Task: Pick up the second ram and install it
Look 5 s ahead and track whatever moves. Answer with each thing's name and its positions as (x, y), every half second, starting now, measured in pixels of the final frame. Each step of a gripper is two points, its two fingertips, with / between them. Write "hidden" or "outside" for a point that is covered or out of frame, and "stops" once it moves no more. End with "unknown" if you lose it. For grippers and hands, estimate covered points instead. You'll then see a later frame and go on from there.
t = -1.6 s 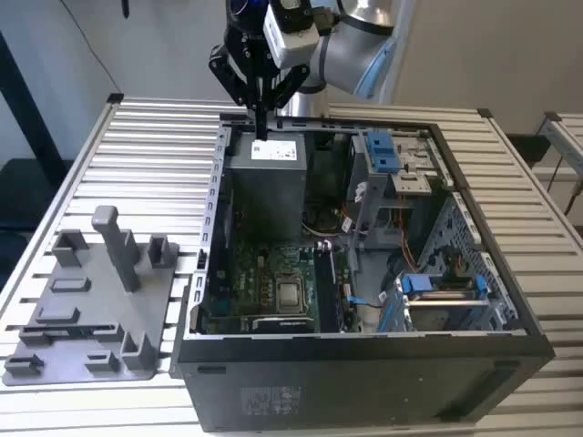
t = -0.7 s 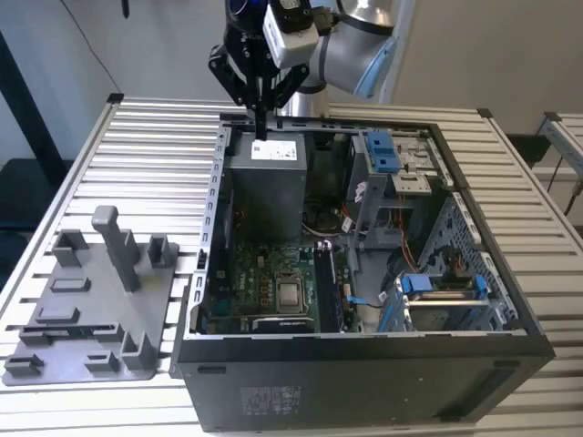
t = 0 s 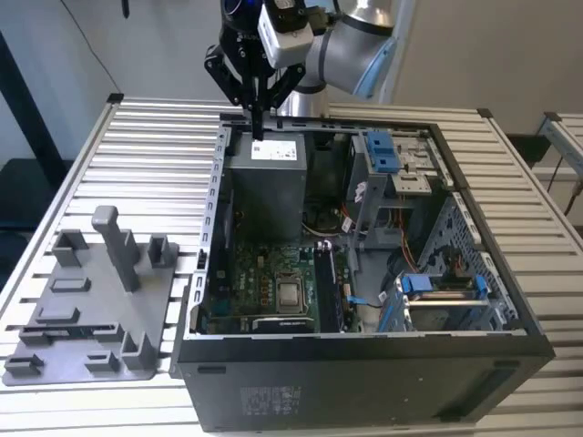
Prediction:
black two-finger robot gripper: (255, 139)/(261, 139) (249, 139)/(254, 139) (242, 139)/(247, 139) (235, 139)/(240, 139) (227, 139)/(233, 139) (219, 138)/(224, 138) (209, 138)/(215, 138) (200, 138)/(205, 138) (191, 138)/(197, 138) (183, 138)/(188, 138) (174, 138)/(179, 138)

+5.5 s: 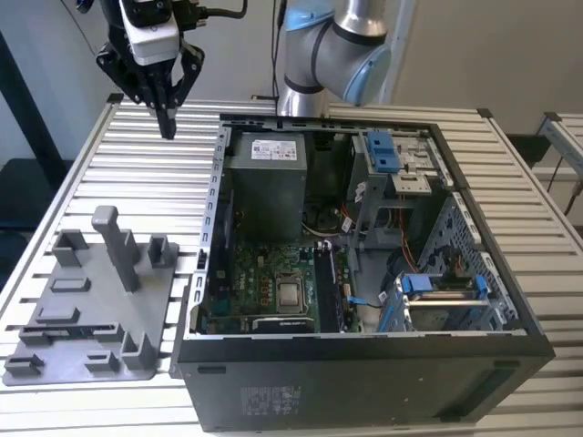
black two-finger robot gripper: (165, 138)/(170, 138) (155, 138)/(160, 138) (144, 138)/(150, 138) (134, 138)/(139, 138) (123, 137)/(128, 137) (110, 137)/(116, 137) (97, 137)/(103, 137) (84, 137)/(90, 137) (71, 137)/(77, 137) (57, 137)/(63, 137) (45, 136)/(50, 136)

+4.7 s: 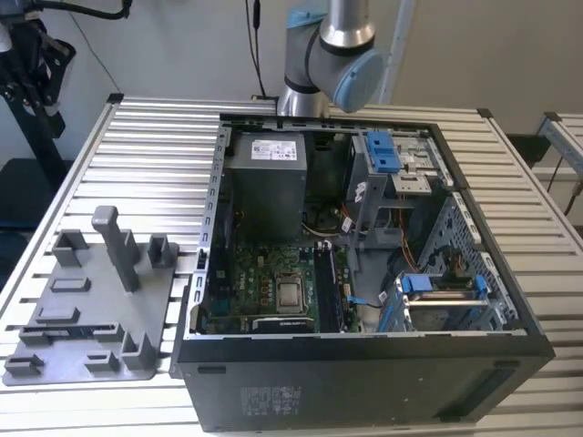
black two-finger robot gripper: (52, 137)/(57, 137) (40, 136)/(45, 136) (36, 136)/(42, 136) (33, 139)/(38, 139) (27, 147)/(32, 147) (21, 156)/(26, 156) (15, 166)/(20, 166) (9, 175)/(15, 175) (4, 184)/(10, 184) (3, 190)/(8, 190) (2, 196)/(6, 196)

